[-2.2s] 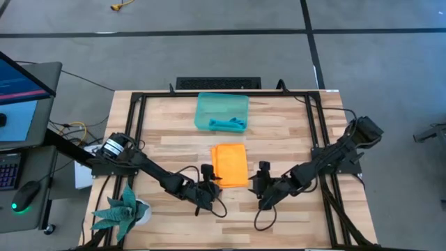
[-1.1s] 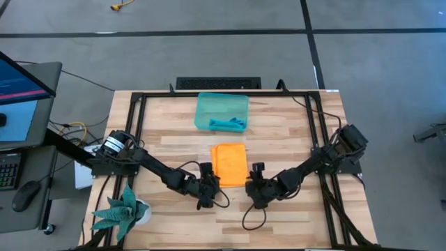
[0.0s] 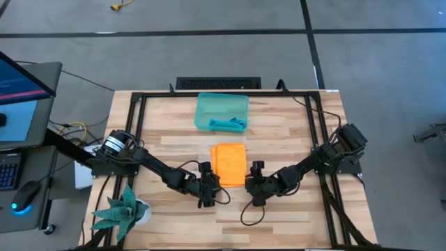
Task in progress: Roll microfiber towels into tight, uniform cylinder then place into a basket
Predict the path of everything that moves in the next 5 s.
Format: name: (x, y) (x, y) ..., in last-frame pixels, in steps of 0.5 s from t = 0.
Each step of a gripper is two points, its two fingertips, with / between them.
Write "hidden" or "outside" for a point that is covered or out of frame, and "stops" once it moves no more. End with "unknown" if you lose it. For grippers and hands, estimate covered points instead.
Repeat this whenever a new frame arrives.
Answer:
orange microfiber towel: (229, 165) (229, 165) (229, 165) (229, 165) (229, 165) (229, 165) (228, 166) (228, 169) (227, 176) (227, 181) (229, 177)
robot's left gripper: (219, 176)/(220, 187) (219, 177)/(220, 187) (219, 177)/(220, 187) (219, 177)/(220, 187) (219, 177)/(220, 187) (219, 177)/(220, 187) (219, 179)/(220, 187) (220, 184)/(220, 186) (218, 196)/(218, 197) (216, 201)/(216, 201) (216, 188)/(217, 189)
robot's right gripper: (245, 186)/(245, 177) (250, 187)/(249, 177) (243, 188)/(242, 178) (242, 188)/(242, 178) (242, 187)/(242, 177) (238, 188)/(238, 179) (238, 187)/(238, 181) (237, 187)/(237, 186) (237, 199)/(237, 198) (237, 204)/(237, 203) (235, 198)/(235, 197)

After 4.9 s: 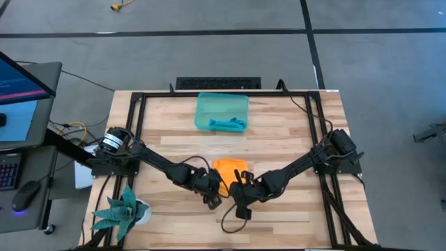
orange microfiber towel: (229, 178) (229, 174) (230, 170) (230, 168) (229, 167) stops
robot's left gripper: (217, 192)/(217, 193) (216, 181)/(216, 181) (215, 179)/(216, 180) (215, 179)/(216, 180) (215, 179)/(216, 180) (215, 179)/(216, 180) (217, 179)/(217, 180) (216, 172)/(219, 176) (215, 176)/(217, 182) (211, 181)/(212, 188) (219, 185)/(218, 192)
robot's right gripper: (235, 200)/(235, 199) (233, 192)/(234, 191) (232, 190)/(233, 185) (236, 202)/(235, 196) (234, 196)/(234, 191) (236, 180)/(238, 175) stops

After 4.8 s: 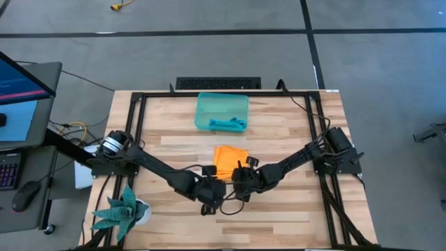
robot's left gripper: (219, 186)/(219, 194) (218, 180)/(218, 187) (221, 174)/(222, 181) (219, 176)/(219, 183) stops
robot's right gripper: (238, 180)/(240, 175) (238, 180)/(240, 175) (239, 181)/(240, 176) (240, 182)/(242, 177) (240, 182)/(242, 177) (246, 180)/(247, 174) (256, 186)/(257, 180) (253, 192)/(254, 184) (247, 191)/(245, 182) (244, 184)/(243, 175) (243, 179)/(244, 171)

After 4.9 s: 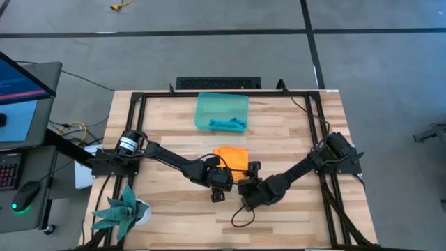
orange microfiber towel: (230, 164) (224, 165) (224, 164) (224, 164) (224, 164) (223, 168) (222, 174) (219, 178) (215, 180) stops
robot's left gripper: (219, 179)/(220, 186) (214, 177)/(215, 184) (213, 175)/(213, 183) (215, 183)/(215, 191) (214, 175)/(213, 182) (212, 172)/(213, 179) (211, 181)/(211, 182) (201, 200)/(202, 201) (198, 189)/(198, 190) stops
robot's right gripper: (243, 180)/(244, 172) (242, 177)/(243, 175) (242, 177)/(242, 176) (242, 177)/(242, 177) (242, 178)/(242, 177) (242, 178)/(242, 178) (241, 184)/(241, 184) (237, 204)/(237, 203) (237, 205)/(237, 204) (224, 207)/(223, 204) (218, 198)/(217, 195)

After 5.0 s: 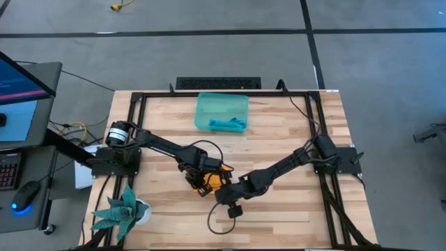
orange microfiber towel: (214, 178) (213, 177) (211, 177) (210, 175) (209, 172) (208, 170) (208, 170) (207, 169) (207, 169) (208, 168) (211, 168)
robot's left gripper: (196, 188)/(196, 188) (196, 188)/(196, 188) (196, 187)/(196, 188) (195, 187)/(196, 187) (195, 184)/(197, 189) (196, 179)/(197, 186) (205, 188)/(205, 195) (202, 175)/(204, 182) (201, 173)/(203, 179) (199, 174)/(201, 179) (204, 177)/(207, 183)
robot's right gripper: (218, 198)/(217, 195) (216, 186)/(216, 183) (214, 176)/(214, 174) (215, 175)/(216, 172) (217, 177)/(217, 174) (217, 177)/(218, 174) (217, 177)/(218, 174) (217, 178)/(217, 175) (217, 178)/(217, 176) (217, 180)/(218, 177) (231, 173)/(232, 169)

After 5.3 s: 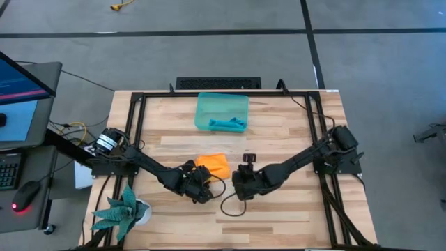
orange microfiber towel: (212, 168) (212, 168) (212, 168) (212, 167) (212, 167) (212, 167) (211, 167) (211, 166) (210, 165) (209, 172) (208, 182)
robot's left gripper: (205, 178)/(208, 183) (205, 177)/(209, 183) (206, 177)/(209, 182) (206, 177)/(209, 182) (208, 176)/(210, 182) (204, 176)/(205, 183) (203, 182)/(204, 189) (203, 177)/(203, 183) (200, 170)/(201, 176) (200, 175)/(200, 175) (199, 201)/(199, 202)
robot's right gripper: (238, 173)/(238, 169) (231, 184)/(231, 180) (228, 186)/(225, 177) (226, 177)/(224, 167) (224, 175)/(225, 168) (225, 173)/(225, 172) (225, 173)/(225, 172) (224, 174)/(224, 173) (225, 176)/(225, 175) (225, 181)/(225, 180) (228, 208)/(227, 207)

